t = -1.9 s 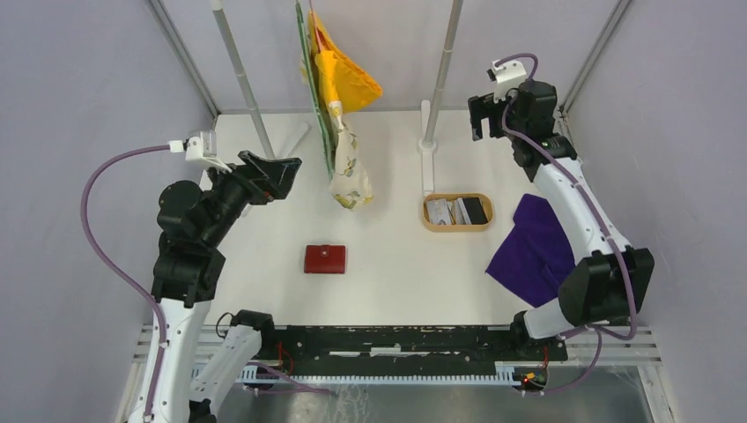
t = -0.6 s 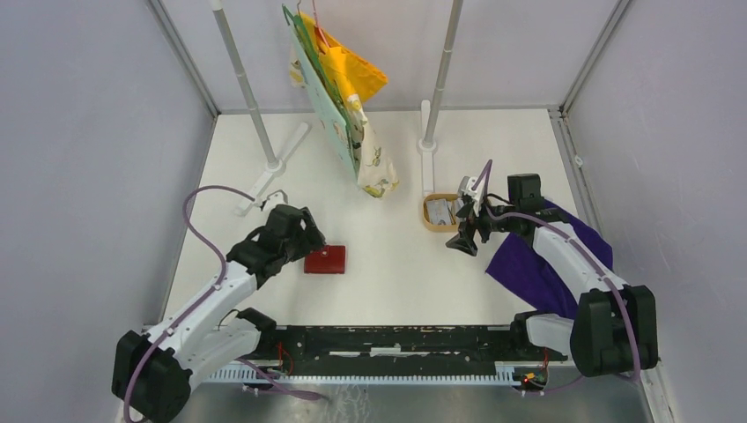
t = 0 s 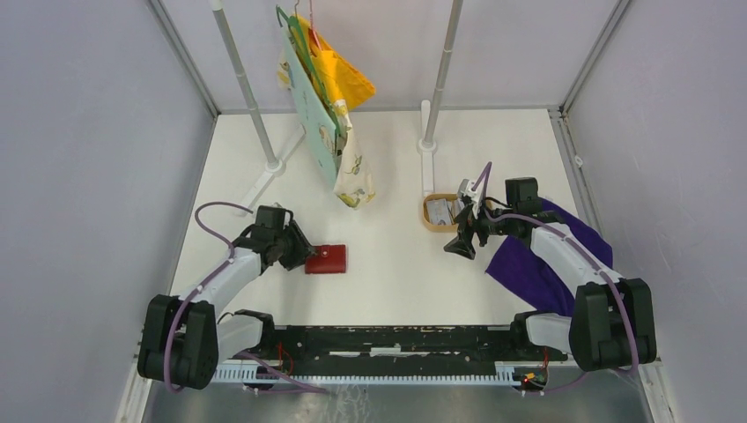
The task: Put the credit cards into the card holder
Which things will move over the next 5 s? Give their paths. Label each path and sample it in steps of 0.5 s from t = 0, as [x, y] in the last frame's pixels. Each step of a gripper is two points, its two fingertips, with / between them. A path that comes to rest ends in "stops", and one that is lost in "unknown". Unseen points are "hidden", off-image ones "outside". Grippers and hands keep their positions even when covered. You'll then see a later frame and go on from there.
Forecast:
red card holder: [326, 259] [342, 255] [393, 262] [408, 269] [409, 270] [410, 269] [412, 270] [418, 266] stops
robot's left gripper: [308, 260]/[316, 254] [325, 254]/[325, 254] [380, 255]/[380, 255] [396, 258]/[396, 258] [396, 259]/[396, 259] [396, 259]/[396, 259] [398, 260]/[398, 260] [385, 241]/[405, 240] [388, 249]/[407, 242] [393, 254]/[413, 247] [400, 254]/[400, 254]
robot's right gripper: [445, 247]/[453, 221] [439, 252]/[445, 225] [415, 267]/[410, 247] [413, 269]/[411, 257] [411, 268]/[410, 257] [409, 259]/[409, 259] [425, 249]/[425, 249] [436, 237]/[436, 237] [437, 239]/[437, 239] [438, 240]/[438, 240] [445, 241]/[445, 241]

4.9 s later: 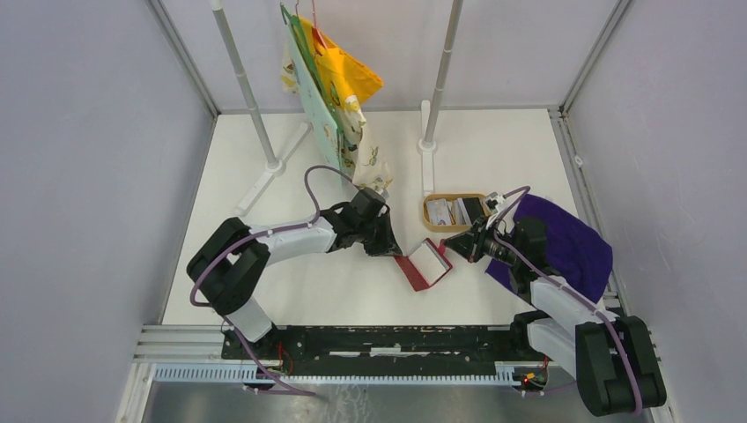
red card holder: [424, 264] [420, 265] [417, 265] [416, 265] [417, 265] [417, 266] [417, 266] [418, 265] [416, 266] [410, 268] [409, 269]
robot's left gripper: [400, 254]/[400, 254] [392, 253]/[392, 253] [390, 252]/[390, 252] [389, 251]/[389, 251] [393, 251]/[393, 251] [370, 239]/[383, 241] [377, 251]/[382, 252] [399, 259]/[404, 260] [406, 259]/[415, 261] stops
robot's right gripper: [444, 240]/[444, 240] [459, 240]/[464, 236] [447, 261]/[451, 246] [440, 266]/[441, 262] [417, 265]/[417, 262] [411, 273]/[411, 266] [424, 268]/[423, 256] [435, 261]/[440, 241] [429, 265]/[432, 255] [421, 270]/[423, 262] [417, 273]/[418, 266]

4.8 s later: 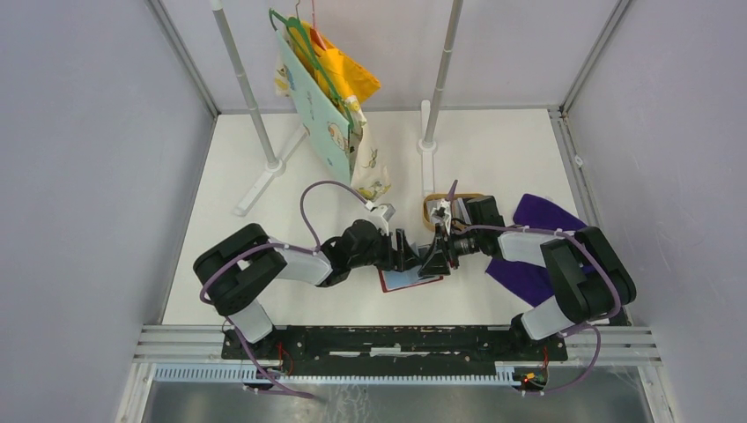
robot's left gripper: [404, 258]/[421, 261] [406, 259]/[416, 261] [403, 261]/[408, 261] [389, 261]/[396, 261] [377, 251]/[387, 253] [393, 248]/[402, 249] [394, 188]/[420, 179] [384, 175]/[410, 163] [363, 204]/[388, 215] [376, 200]/[403, 215] [374, 208]/[399, 226]
robot's right gripper: [418, 273]/[418, 266] [418, 274]/[418, 267] [420, 273]/[421, 265] [426, 265]/[430, 253] [428, 266]/[430, 255] [432, 259]/[432, 252] [440, 250]/[441, 241] [448, 249]/[449, 240] [460, 233]/[470, 210] [453, 201]/[473, 180] [455, 208]/[479, 191]

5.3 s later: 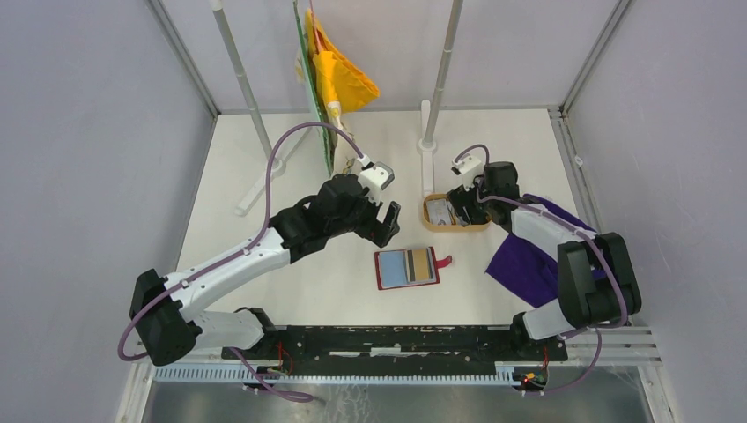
robot's right gripper: [457, 212]/[479, 198] [465, 212]/[478, 204] [476, 206]/[484, 201] [484, 204]/[491, 200] [486, 205]/[488, 204] [482, 206]/[484, 205] stops

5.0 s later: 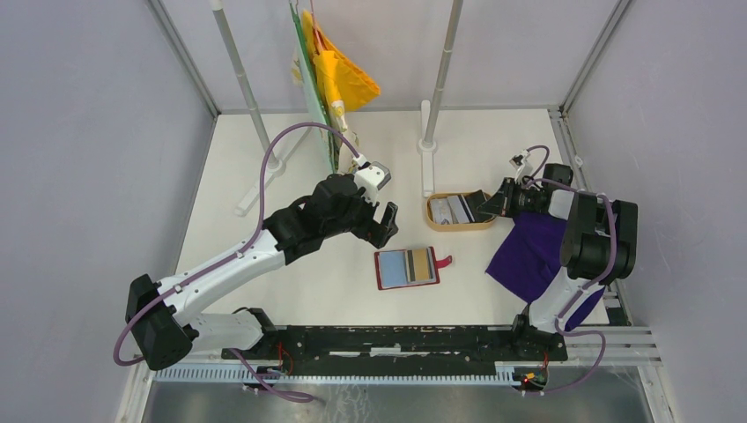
black credit card: [477, 206] [480, 206] [483, 205] [487, 205] [490, 204] [492, 204] [495, 203] [500, 199] [493, 204] [469, 219] [448, 234]
robot's left gripper: [370, 209]/[396, 228] [371, 210]/[396, 229] [371, 210]/[396, 229] [371, 210]/[396, 229] [371, 210]/[396, 229] [371, 210]/[396, 229] [371, 210]/[396, 229] [371, 210]/[396, 229] [370, 209]/[396, 229] [372, 203]/[394, 221] [379, 262]/[389, 288]
robot's right gripper: [479, 209]/[479, 209] [479, 207]/[482, 208] [485, 206]/[487, 207] [488, 207]/[491, 207] [491, 206]/[493, 207] [496, 206]/[497, 206] [501, 204]/[501, 204] [507, 200]/[507, 200] [512, 197]/[512, 197] [496, 202]/[496, 202] [453, 242]/[453, 242]

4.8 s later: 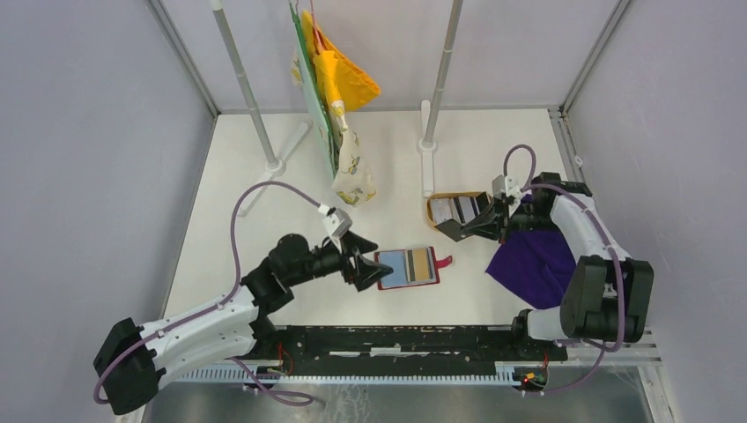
black credit card: [453, 229] [438, 245] [424, 259] [420, 253] [417, 250] [417, 268] [418, 268] [419, 266] [420, 257] stops
robot's left gripper: [378, 246]/[392, 267] [388, 261]/[398, 293] [408, 250]/[417, 274] [428, 261]/[428, 261] [418, 254]/[418, 254] [413, 274]/[413, 274] [415, 276]/[415, 276] [396, 265]/[403, 274] [374, 267]/[384, 273] [385, 273]/[388, 274] [384, 273]/[384, 273]
robot's right gripper: [461, 227]/[461, 227] [444, 261]/[444, 261] [436, 255]/[436, 255] [433, 255]/[433, 255] [439, 263]/[433, 226] [431, 272]/[427, 247] [424, 260]/[424, 259] [427, 257]/[427, 257] [428, 241]/[428, 241] stops

